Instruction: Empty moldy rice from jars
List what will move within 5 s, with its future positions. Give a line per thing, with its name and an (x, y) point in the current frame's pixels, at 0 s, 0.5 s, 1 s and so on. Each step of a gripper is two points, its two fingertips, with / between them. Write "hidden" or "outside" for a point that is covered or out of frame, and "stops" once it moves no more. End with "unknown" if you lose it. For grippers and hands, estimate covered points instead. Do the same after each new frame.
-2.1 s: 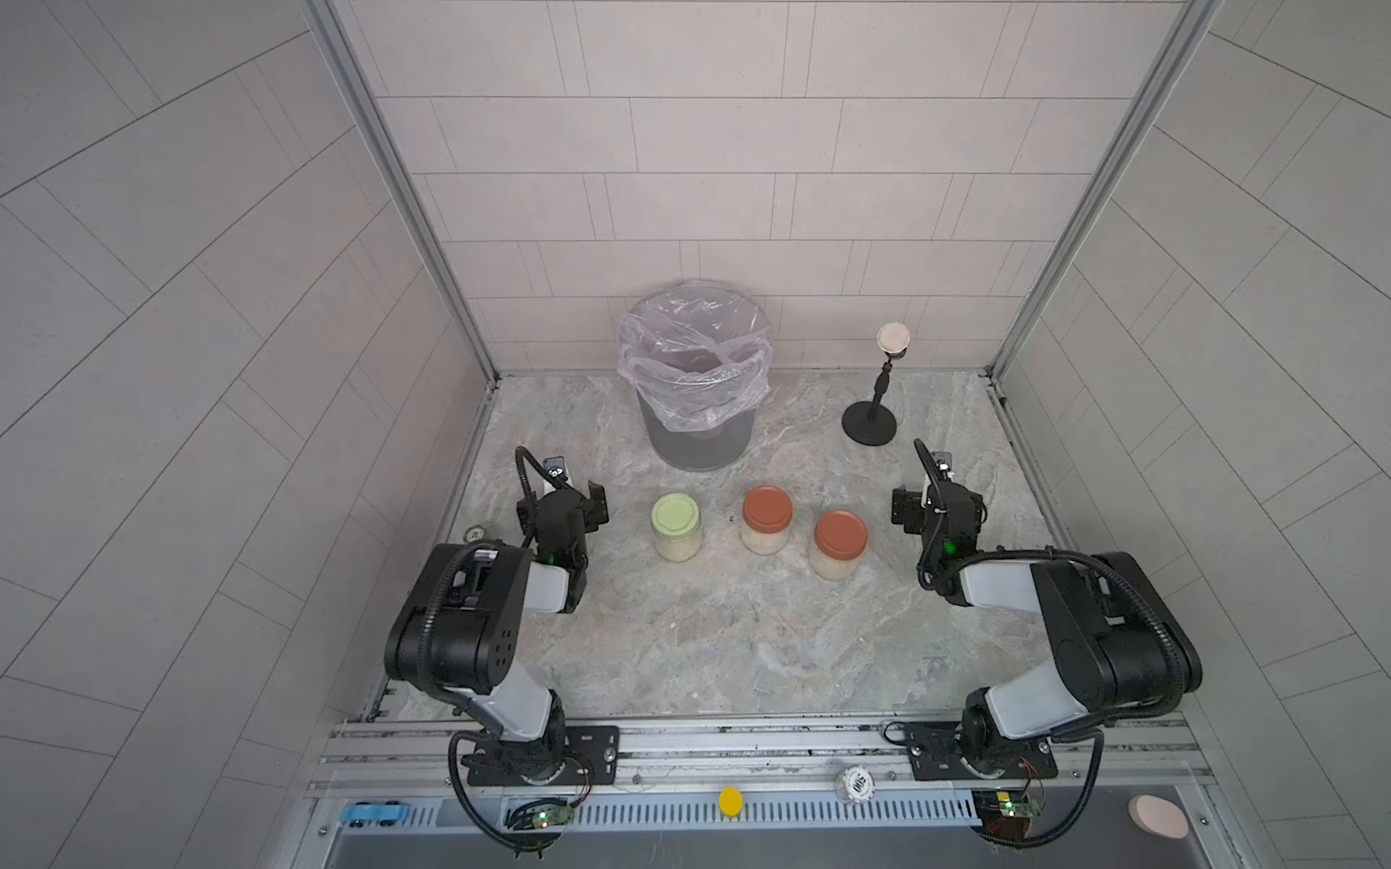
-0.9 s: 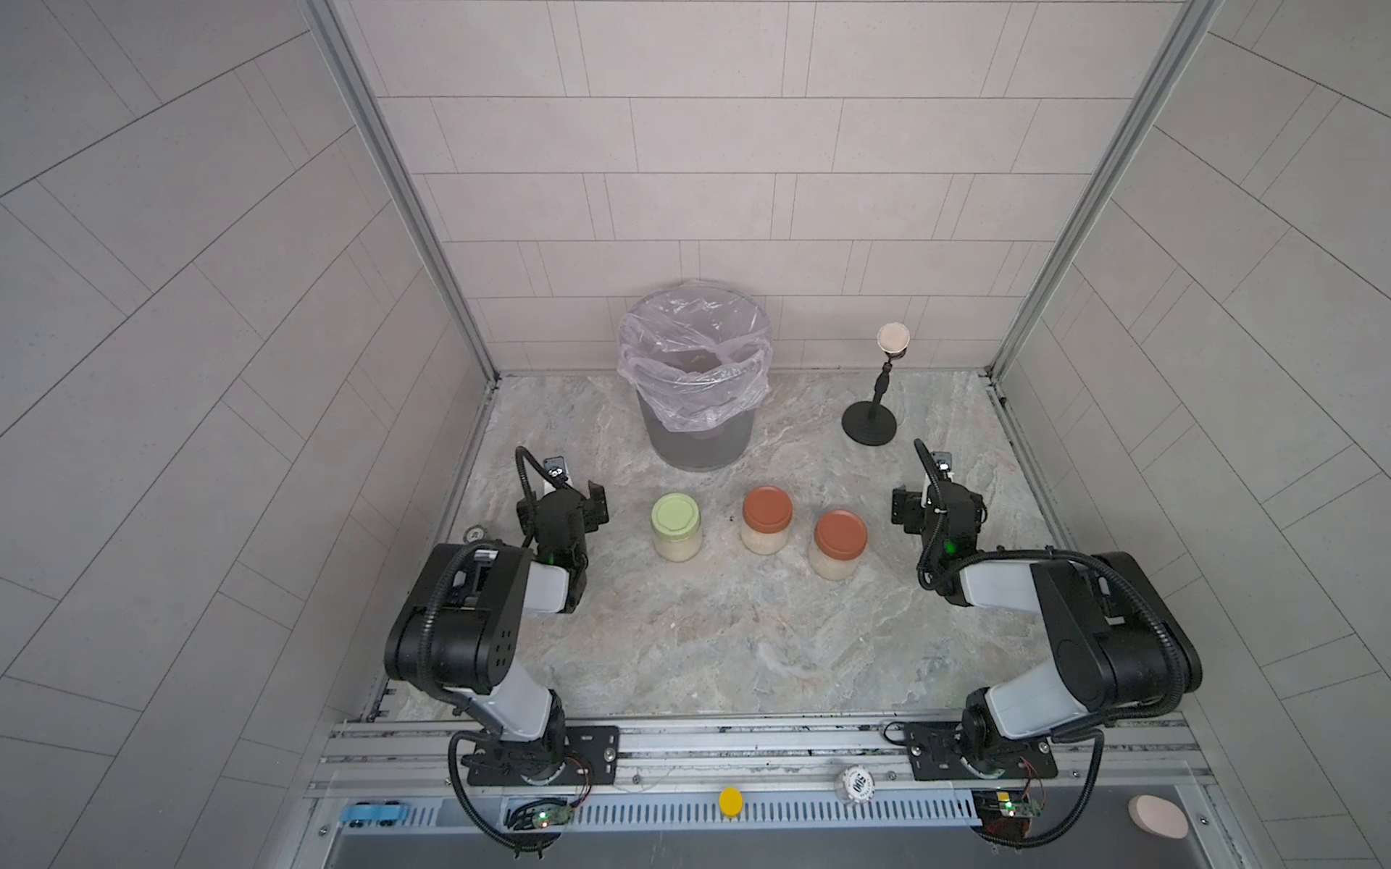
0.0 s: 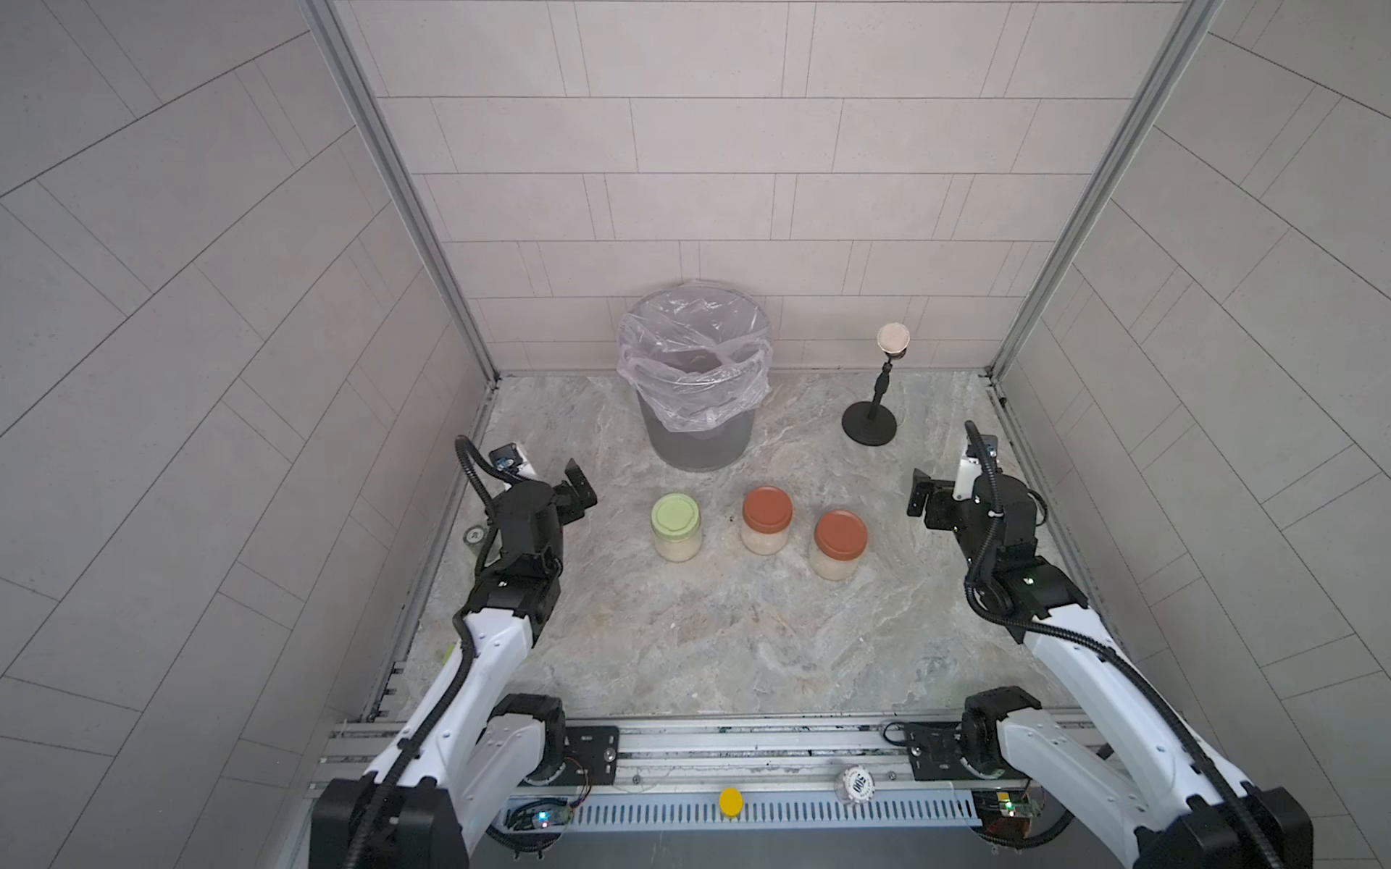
left gripper: (513, 465)/(572, 461) (548, 487)/(602, 491) (600, 519)/(643, 524) (639, 537)/(689, 539) (646, 533)/(698, 533) (648, 530)/(700, 530) (649, 528)/(701, 528) (648, 528)/(698, 528) (649, 529)/(699, 531) (653, 532)/(705, 536) (685, 532)/(734, 545)
right gripper: (915, 471)/(971, 476) (878, 508)/(932, 511) (837, 532)/(887, 524) (824, 541)/(874, 528) (809, 543)/(863, 528) (807, 536)/(863, 526) (810, 534)/(865, 526) (809, 532)/(865, 525) (809, 530)/(865, 524) (809, 532)/(865, 525) (804, 528)/(853, 518)

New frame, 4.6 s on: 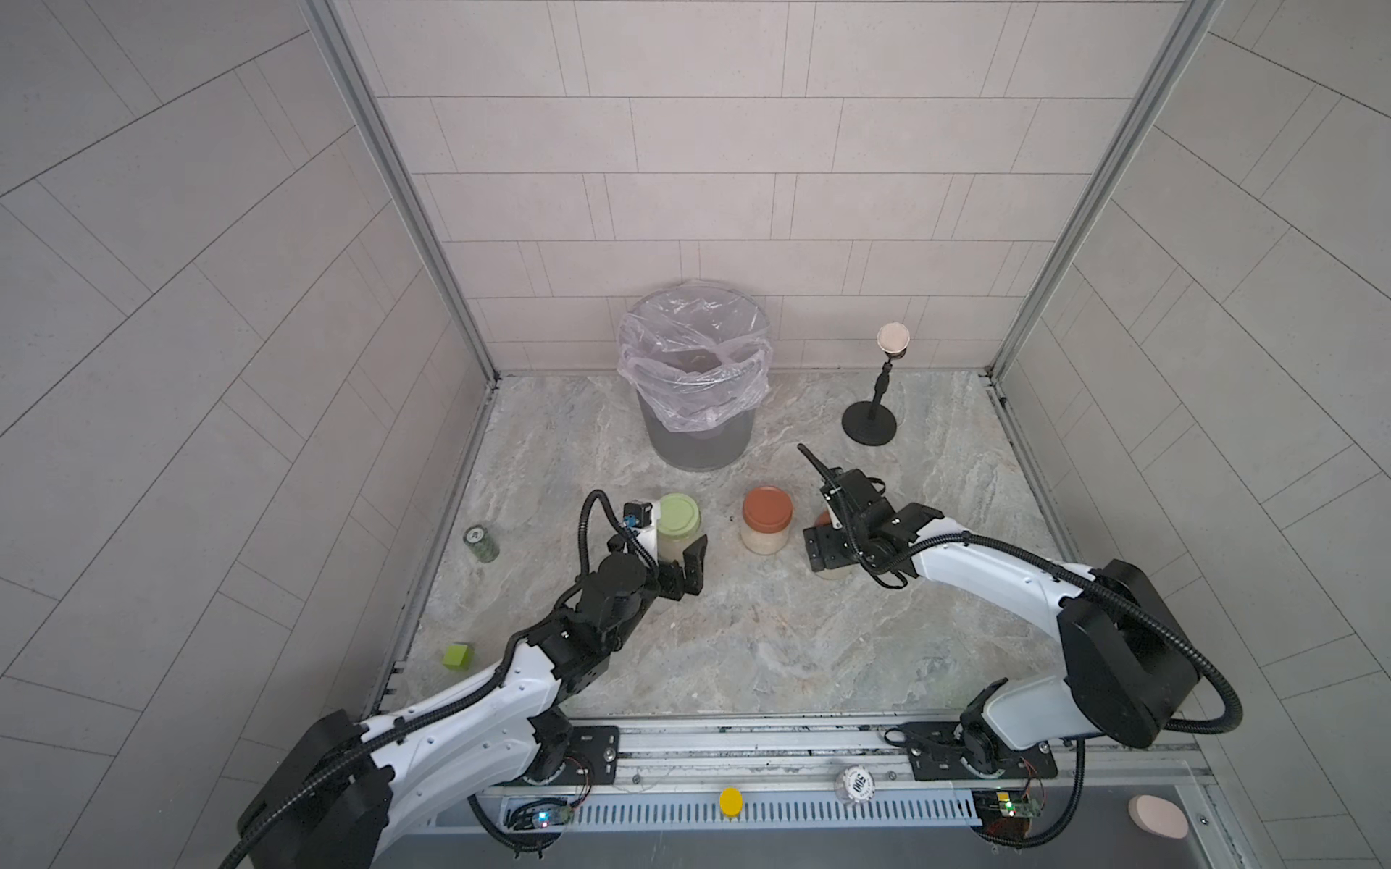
clear jar of rice: (837, 547) (827, 542) (818, 536) (809, 530) (797, 543) (796, 543) (796, 541) (798, 538) (792, 535) stops
red-brown jar lid: (841, 532) (838, 521) (834, 509) (830, 498) (812, 506) (809, 504) (810, 501) (814, 500) (810, 501) (806, 502) (809, 517)
left gripper: (654, 532)/(706, 537) (693, 532)/(740, 547) (731, 532)/(775, 558) (769, 532)/(809, 569) (771, 534)/(820, 564) (769, 534)/(822, 558) (770, 532)/(825, 556) (772, 529)/(826, 553) (763, 522)/(817, 549) (754, 515)/(809, 545) (756, 521)/(804, 560)
right gripper: (809, 532)/(865, 526) (803, 527)/(851, 516) (797, 522)/(836, 505) (791, 517)/(822, 495) (786, 517)/(815, 495) (785, 514)/(815, 495) (786, 513)/(816, 493) (796, 515)/(824, 493) (818, 517)/(837, 502) (841, 519)/(850, 511) (832, 500)/(865, 526)

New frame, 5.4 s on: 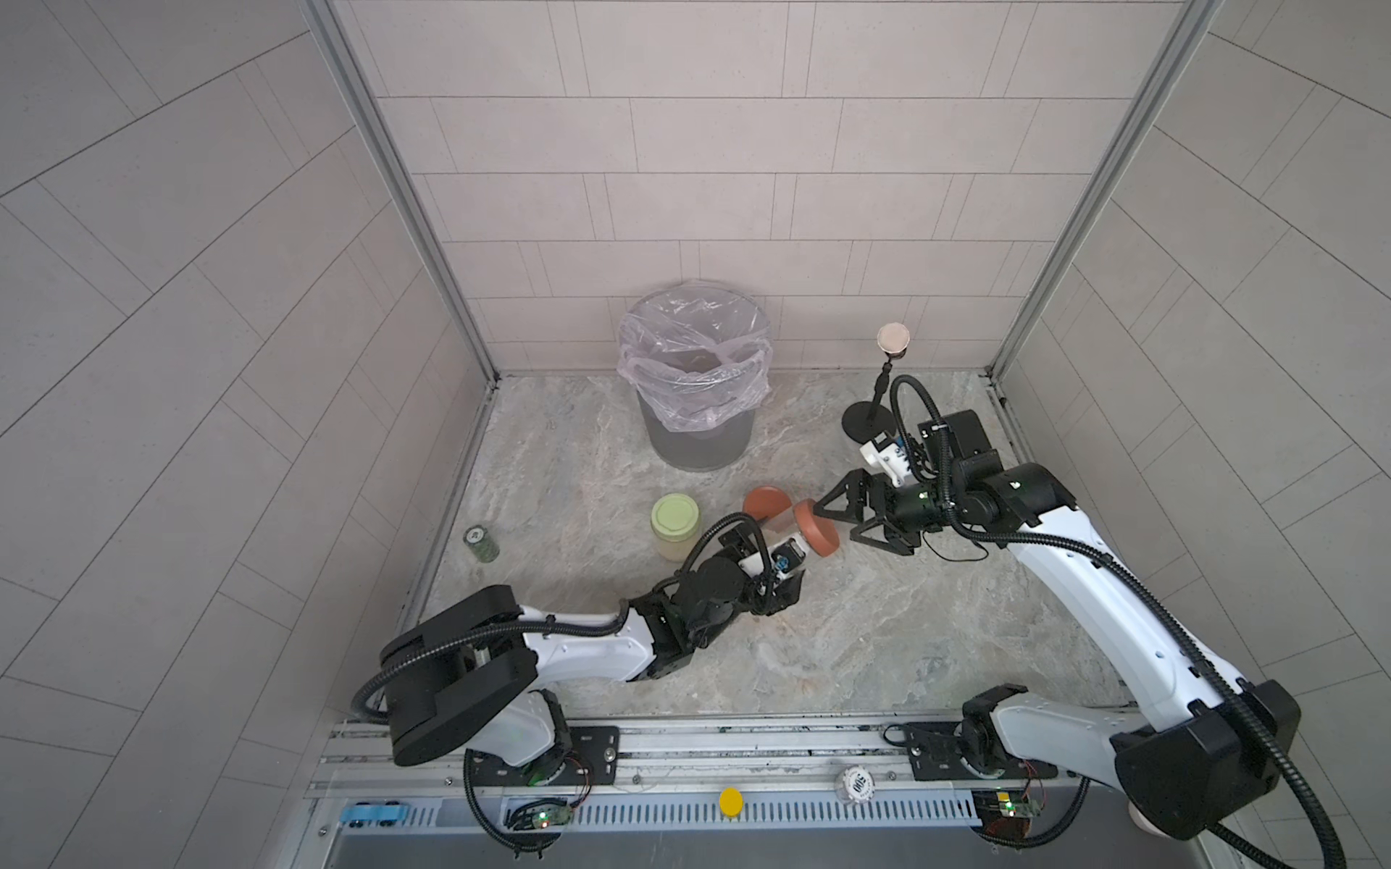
clear jar of rice: (787, 543) (791, 539) (793, 541) (799, 544) stops
left gripper: (763, 528)/(804, 567) (767, 526)/(809, 565) (769, 527)/(812, 567) (775, 527)/(819, 569) (788, 523)/(835, 567) (792, 519)/(837, 569) (792, 515)/(836, 565) (788, 513)/(831, 561) (784, 520)/(825, 563) (787, 534)/(824, 571) (787, 534)/(824, 571)
right gripper: (813, 511)/(850, 537) (802, 513)/(843, 539) (803, 517)/(844, 541) (807, 527)/(847, 537) (821, 543)/(852, 511) (827, 551)/(854, 501) (831, 547)/(858, 498) (836, 524)/(858, 494) (835, 492)/(852, 487) (826, 496)/(854, 483) (820, 510)/(849, 498)

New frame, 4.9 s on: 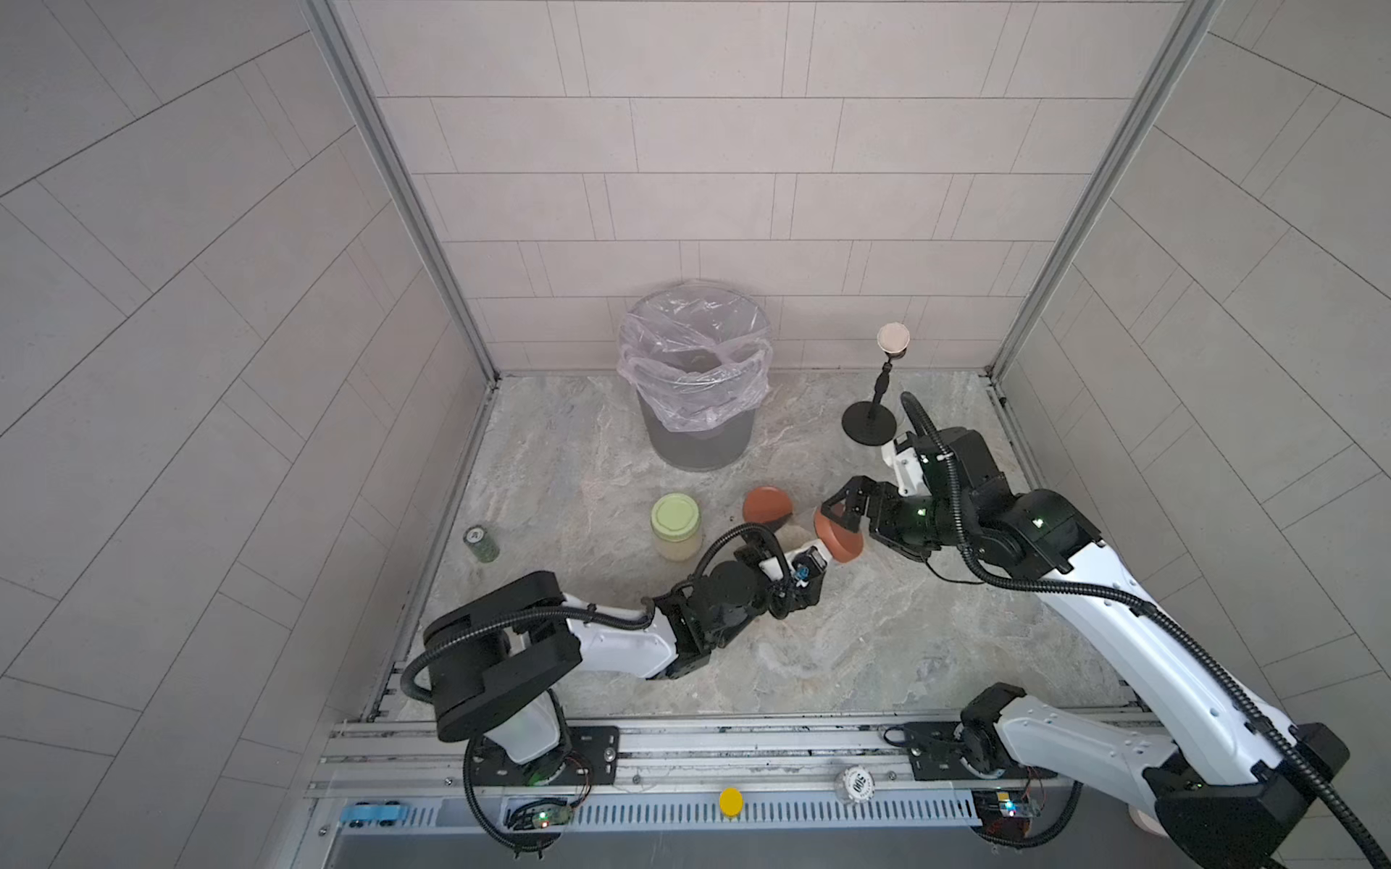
clear jar of rice: (806, 550) (806, 550) (803, 550) (796, 550) (796, 553) (797, 554) (798, 554) (798, 558) (789, 555) (778, 551) (765, 546)
red-brown jar lid: (837, 534) (839, 534) (833, 532) (822, 528) (822, 528) (823, 528) (825, 528) (828, 521) (859, 494) (863, 501) (853, 526)
left gripper: (787, 534)/(824, 571) (787, 534)/(824, 571) (782, 534)/(822, 571) (774, 532)/(819, 571) (772, 527)/(819, 573) (773, 524)/(821, 574) (775, 524)/(823, 574) (782, 530)/(826, 584) (766, 528)/(815, 580) (753, 526)/(802, 576) (741, 523)/(789, 573)
right gripper: (822, 508)/(850, 495) (813, 519)/(848, 513) (810, 526)/(844, 515) (805, 537)/(837, 510) (811, 550)/(835, 504) (819, 555)/(832, 499) (824, 558)/(830, 496) (828, 556)/(835, 491) (846, 520)/(874, 470) (844, 516)/(882, 483) (832, 528)/(875, 514)

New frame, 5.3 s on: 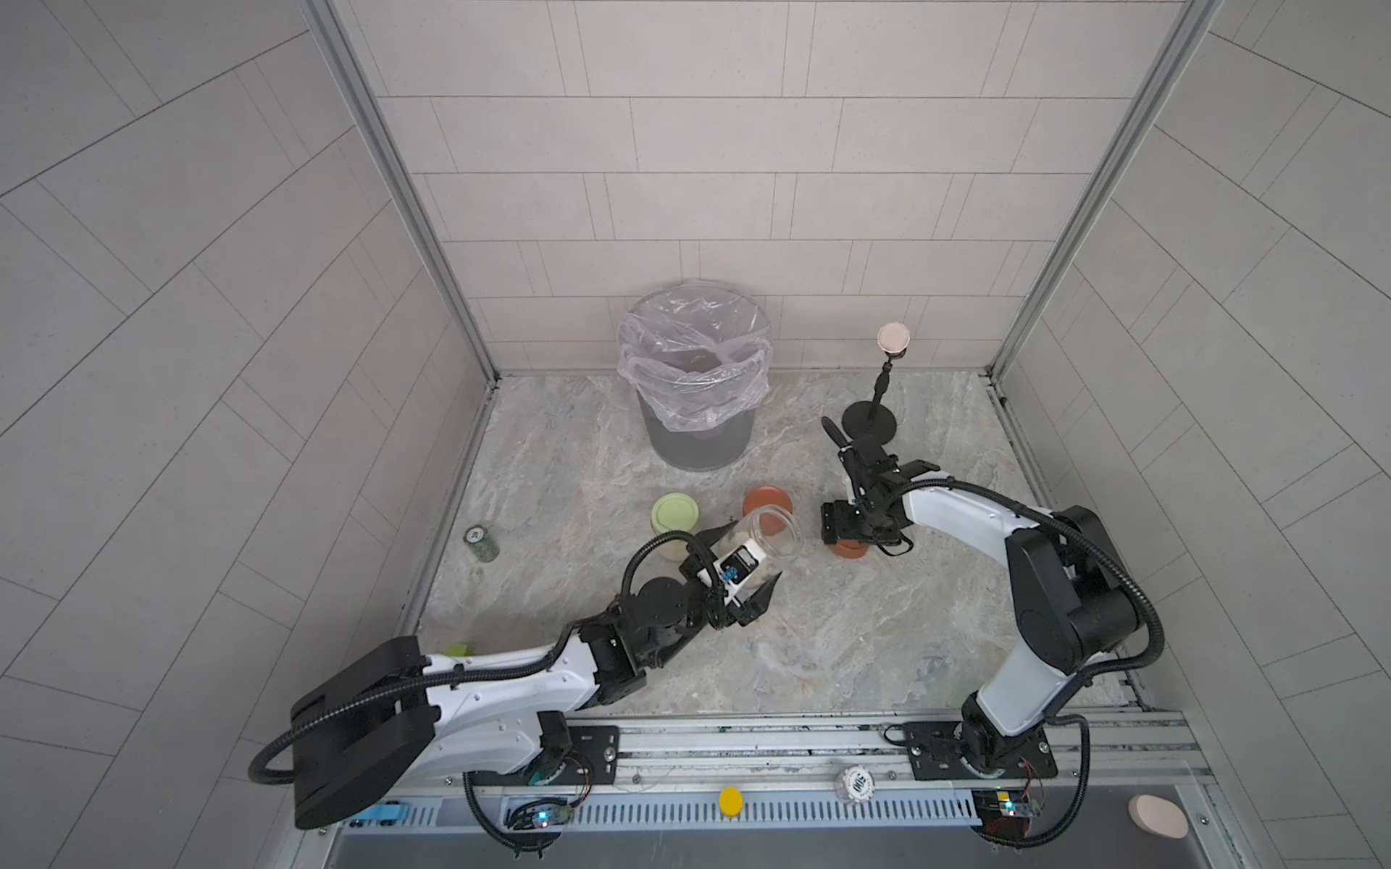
clear jar of rice: (759, 543) (756, 544) (754, 545) (752, 545) (735, 493) (719, 440) (706, 401) (698, 382) (690, 362) (684, 352) (678, 345)
left gripper: (735, 521)/(782, 571) (733, 521)/(780, 571) (732, 521)/(778, 571) (730, 521)/(776, 571) (712, 478)/(759, 522) (693, 434)/(743, 473) (680, 399)/(729, 433) (673, 376)/(722, 407) (666, 352)/(714, 381) (660, 344)/(708, 372) (654, 338)/(703, 365)
right gripper: (826, 534)/(872, 530) (822, 534)/(870, 528) (819, 533)/(869, 526) (815, 532)/(867, 524) (800, 511)/(848, 494) (785, 489)/(829, 465) (763, 456)/(801, 430) (731, 407)/(761, 387) (700, 357)/(721, 343) (682, 343)/(703, 327) (672, 336)/(693, 317)

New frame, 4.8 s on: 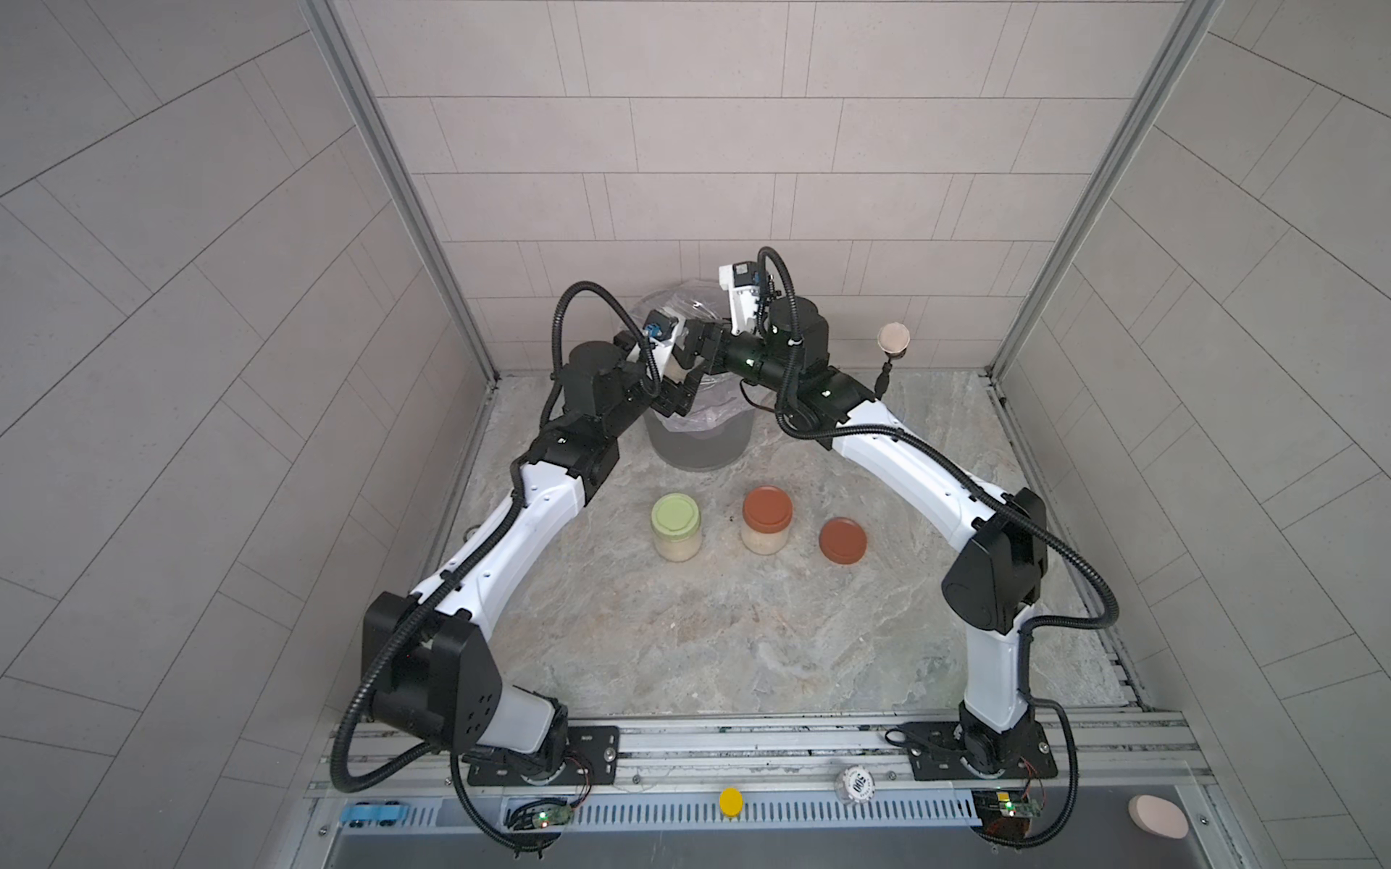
clear jar of rice: (680, 348) (675, 340) (667, 339) (662, 339) (661, 315) (666, 308) stops
left gripper: (656, 341)/(704, 369) (651, 334)/(701, 358) (643, 334)/(691, 358) (638, 335)/(687, 355) (622, 330)/(678, 343) (631, 318)/(669, 311) (627, 306)/(658, 297) (627, 311)/(656, 302) (629, 315)/(662, 306) stops
right gripper: (674, 339)/(695, 322) (668, 332)/(688, 311) (655, 323)/(675, 303) (642, 306)/(672, 321) (648, 280)/(680, 328) (660, 271)/(689, 326) stops

